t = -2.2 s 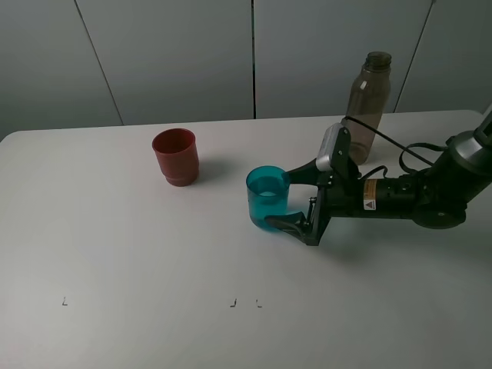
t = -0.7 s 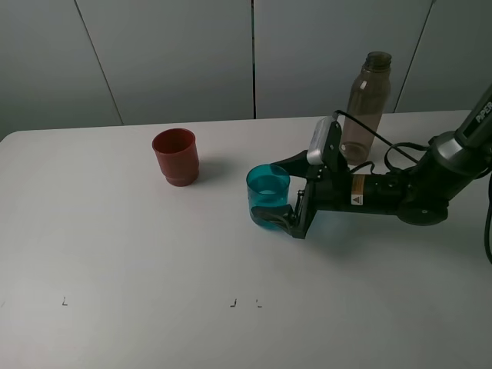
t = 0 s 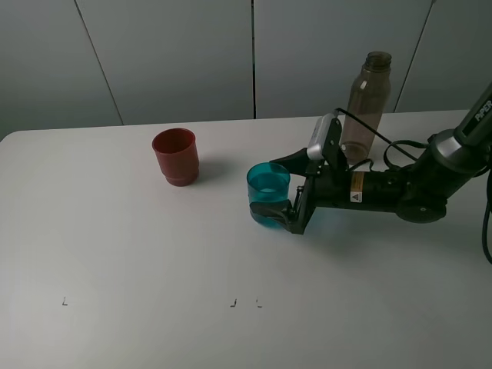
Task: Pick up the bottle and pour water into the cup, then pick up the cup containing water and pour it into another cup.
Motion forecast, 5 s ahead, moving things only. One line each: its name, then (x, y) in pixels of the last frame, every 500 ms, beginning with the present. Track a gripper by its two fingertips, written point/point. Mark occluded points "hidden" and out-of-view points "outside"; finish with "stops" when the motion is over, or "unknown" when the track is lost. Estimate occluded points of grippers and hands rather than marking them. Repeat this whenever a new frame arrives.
teal translucent cup: (268, 194) (268, 193) (268, 193) (269, 192) (268, 180) (266, 162) (254, 150) (239, 115) (235, 97) (224, 95) (213, 96)
black robot gripper: (250, 205)/(268, 162) (250, 204)/(267, 165) (251, 203)/(265, 168) (251, 201)/(265, 168) (249, 186)/(266, 156) (246, 166)/(267, 138) (233, 151)/(259, 126) (217, 113)/(246, 92) (211, 93)/(242, 75) (201, 94)/(230, 74) (191, 98)/(218, 76)

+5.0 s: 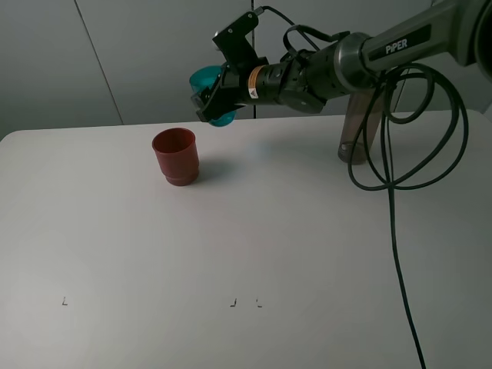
teal translucent cup: (213, 96) (209, 98) (207, 94) (203, 92) (201, 95) (199, 95) (198, 94) (198, 94) (198, 93) (198, 92) (191, 87)
black robot gripper: (191, 98)/(218, 76) (188, 104)/(211, 78) (187, 102)/(207, 75) (184, 100)/(202, 72) (183, 106)/(195, 74) (185, 108)/(192, 75) (187, 111)/(188, 76) (189, 113)/(186, 77) (192, 114)/(183, 78) (193, 115)/(182, 78) (188, 110)/(173, 75)

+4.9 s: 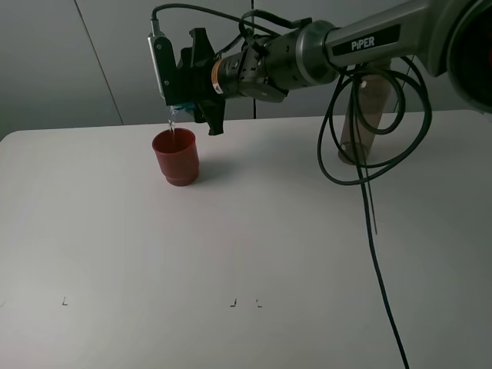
teal translucent cup: (191, 87) (191, 86) (191, 85) (190, 86) (190, 86) (189, 87) (189, 85) (197, 79) (216, 83) (257, 112) (298, 141)
black robot gripper: (188, 110)/(174, 75) (190, 109)/(172, 75) (192, 108)/(171, 76) (196, 108)/(169, 79) (199, 108)/(167, 83) (199, 108)/(166, 84) (193, 107)/(168, 79) (185, 97)/(188, 63) (192, 92)/(217, 62) (232, 117)/(261, 91) (272, 143)/(306, 119)

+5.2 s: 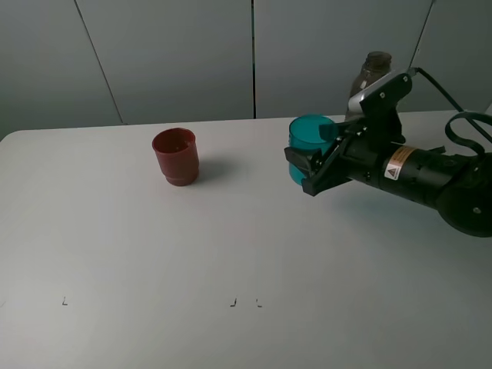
teal translucent cup: (311, 150) (321, 176) (324, 187) (323, 188) stops
black robot gripper: (284, 151)/(320, 128) (295, 175)/(329, 156) (298, 185)/(332, 168) (296, 186)/(332, 167) (293, 189)/(333, 165) (291, 192)/(336, 164) (308, 203)/(352, 173) (362, 176)/(394, 158) outside outside outside

